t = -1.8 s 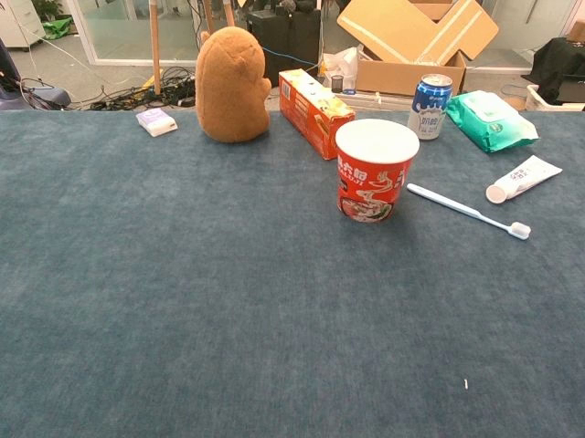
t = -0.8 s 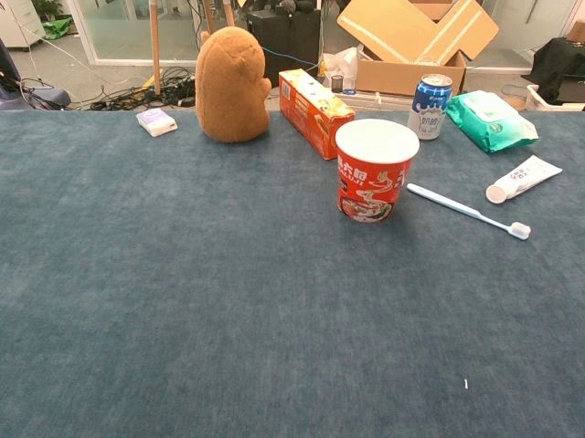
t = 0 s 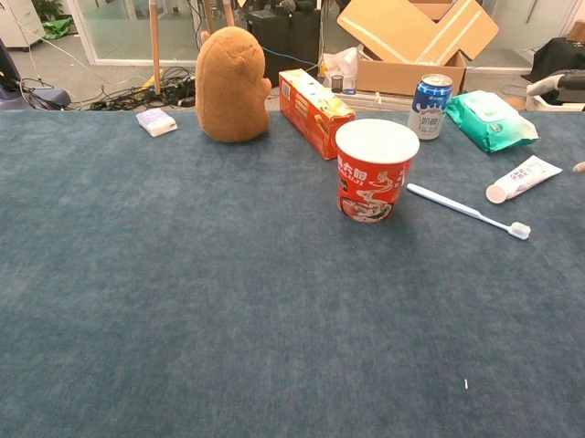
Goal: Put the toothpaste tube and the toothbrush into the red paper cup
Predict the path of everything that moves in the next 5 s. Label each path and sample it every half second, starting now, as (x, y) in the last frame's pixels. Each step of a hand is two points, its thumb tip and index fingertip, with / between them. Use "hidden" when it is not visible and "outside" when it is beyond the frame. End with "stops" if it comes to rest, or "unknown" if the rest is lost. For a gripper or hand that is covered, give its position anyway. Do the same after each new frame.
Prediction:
five-fingered robot hand: (574, 170)/(528, 92) (558, 167)/(517, 110) (544, 172)/(501, 113) (526, 179)/(492, 137) (515, 184)/(486, 155) (523, 185)/(492, 159) (528, 187)/(495, 163) (527, 188)/(495, 167) (524, 191)/(497, 173) (521, 192)/(500, 177) (521, 193)/(503, 179)

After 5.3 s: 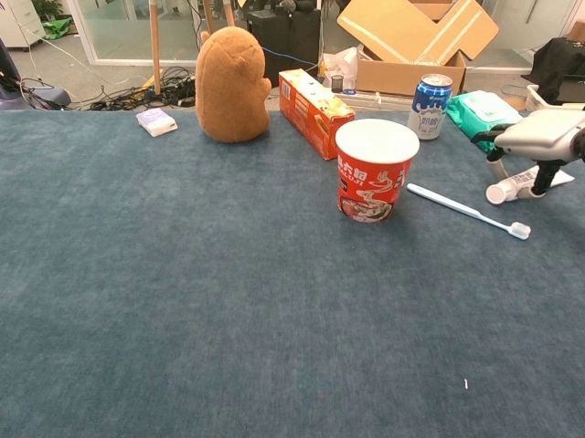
white toothpaste tube: (528, 183) (525, 176) (518, 156) (508, 127) (497, 97) (465, 46) (429, 20) (392, 25) (381, 49) (385, 70) (378, 99)
five-fingered robot hand: (519, 193)/(505, 180) (515, 183)/(504, 167) (512, 156)/(506, 133) (513, 121)/(512, 89) (509, 85)/(512, 53) (478, 31)/(481, 2) (441, 5)/(443, 0) (402, 0)/(405, 0) (391, 17)/(392, 6) (393, 47)/(392, 22) (384, 81)/(382, 57)

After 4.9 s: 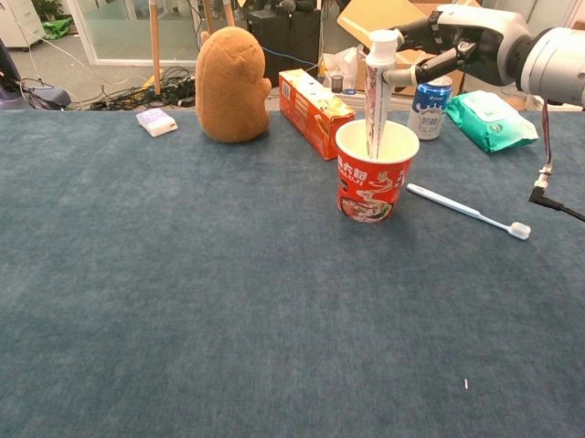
white toothpaste tube: (378, 96) (378, 113) (378, 120) (379, 129) (378, 138) (373, 143) (367, 145) (363, 147) (363, 149) (359, 149) (354, 149)
five-fingered robot hand: (384, 78)/(382, 53) (383, 94)/(380, 72) (381, 101)/(378, 81) (383, 109)/(379, 91) (381, 121)/(377, 102) (376, 131)/(373, 111) (369, 139)/(368, 119) (365, 144)/(364, 124) (367, 149)/(367, 129) (370, 151)/(367, 135) (375, 145)/(367, 132)

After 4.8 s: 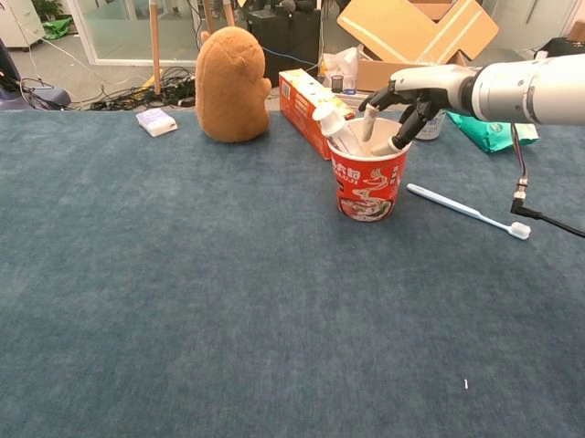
five-fingered robot hand: (372, 151)/(366, 139) (378, 136)/(370, 121) (406, 110)/(392, 89) (457, 112)/(438, 71) (476, 166)/(460, 108) (465, 194)/(452, 140) (463, 205)/(450, 153) (465, 214)/(454, 163) (467, 217)/(456, 167) (467, 216)/(457, 166) (475, 211)/(466, 162)

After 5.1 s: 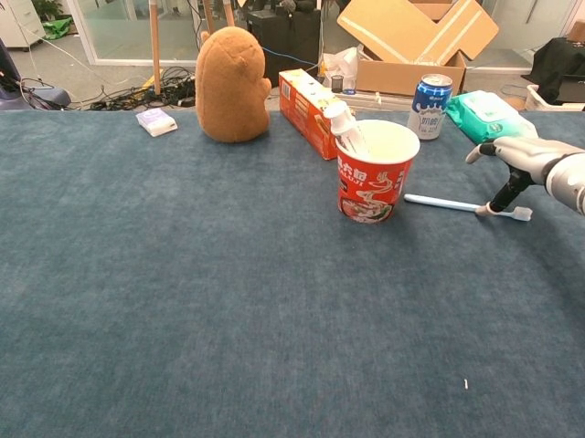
light blue toothbrush: (468, 207) (466, 206) (464, 204) (464, 204) (464, 204) (464, 204) (464, 204) (464, 204) (465, 206) (476, 202) (487, 193)
five-fingered robot hand: (476, 211)/(468, 162) (464, 198)/(455, 159) (452, 190)/(443, 163) (437, 204)/(431, 183) (430, 209)/(425, 194) (427, 211)/(423, 199) (425, 214)/(422, 201) (424, 214)/(422, 203) (424, 213)/(424, 202) (434, 204)/(435, 193) (448, 188)/(449, 177)

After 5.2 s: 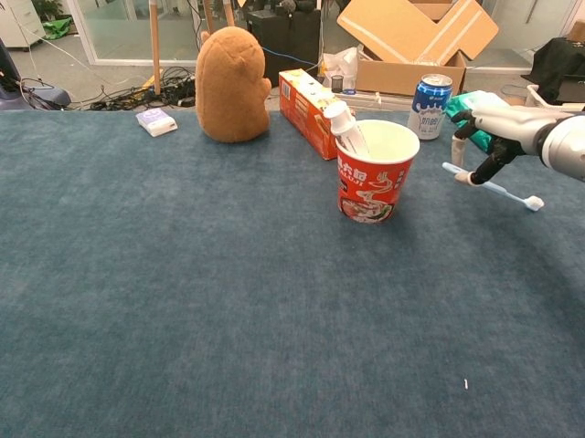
light blue toothbrush: (492, 186) (494, 165) (487, 118) (451, 64) (392, 49) (366, 70) (366, 100) (381, 128) (383, 147) (375, 161) (370, 162)
five-fingered robot hand: (456, 177)/(457, 166) (462, 152)/(463, 141) (459, 98)/(462, 85) (427, 32)/(430, 23) (369, 11)/(372, 3) (346, 36)/(349, 22) (347, 67)/(352, 55) (368, 94)/(372, 83) (382, 111)/(383, 99) (393, 117)/(388, 99) (454, 99)/(446, 78)

